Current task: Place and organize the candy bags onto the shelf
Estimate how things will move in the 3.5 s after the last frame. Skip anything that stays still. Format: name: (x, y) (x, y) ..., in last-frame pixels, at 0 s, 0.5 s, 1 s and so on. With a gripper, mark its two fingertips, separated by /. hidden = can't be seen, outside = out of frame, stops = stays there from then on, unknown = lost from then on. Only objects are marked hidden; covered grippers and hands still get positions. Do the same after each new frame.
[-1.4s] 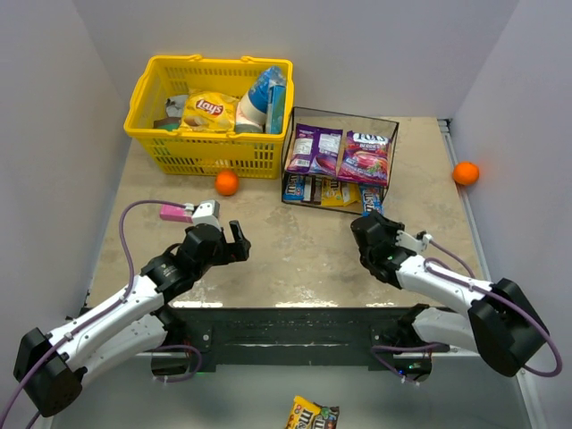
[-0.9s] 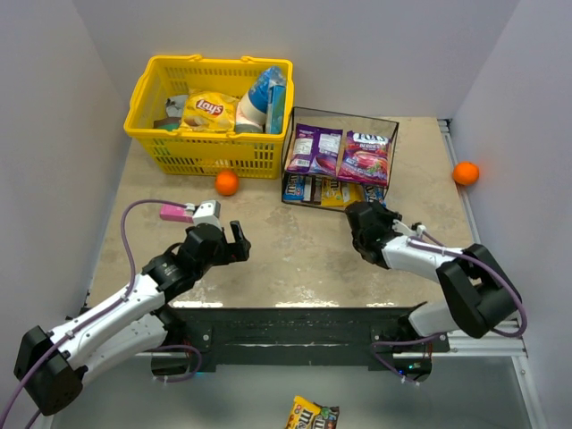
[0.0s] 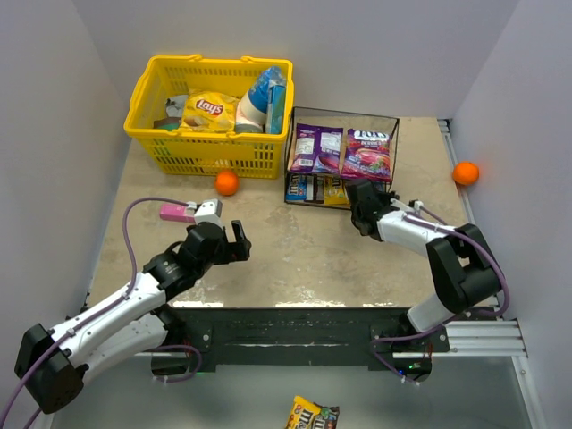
robot's left gripper: (220, 246)/(249, 244) (220, 245)/(249, 242) (220, 245)/(249, 242) (220, 245)/(249, 243) (220, 244)/(249, 242) (220, 244)/(249, 242) (223, 239)/(252, 237) (223, 233)/(252, 232)
robot's right gripper: (375, 190)/(375, 190) (376, 197)/(376, 197) (375, 195)/(375, 202) (378, 196)/(379, 204) (374, 203)/(374, 203) (373, 198)/(374, 201) (378, 193)/(391, 210) (381, 202)/(400, 217)

